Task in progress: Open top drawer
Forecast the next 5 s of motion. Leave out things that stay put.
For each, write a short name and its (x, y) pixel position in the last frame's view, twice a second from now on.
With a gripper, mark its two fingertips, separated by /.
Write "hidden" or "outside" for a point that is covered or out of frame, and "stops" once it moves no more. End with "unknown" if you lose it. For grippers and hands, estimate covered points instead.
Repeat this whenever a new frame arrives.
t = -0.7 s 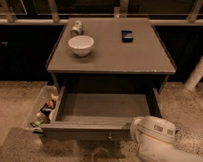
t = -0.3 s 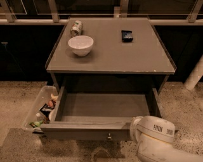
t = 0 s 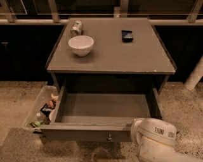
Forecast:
gray wooden drawer: (108, 109) (107, 110) (107, 111) (107, 111) (107, 111) (108, 111) (107, 112) (107, 113) stops
robot gripper: (134, 123)/(138, 124) (134, 124)/(138, 125) (134, 125)/(138, 126) (135, 125)/(138, 126) (135, 126)/(139, 127) (136, 126)/(139, 127) (136, 128)/(139, 128) (136, 129)/(140, 130) (137, 130)/(141, 131) stops

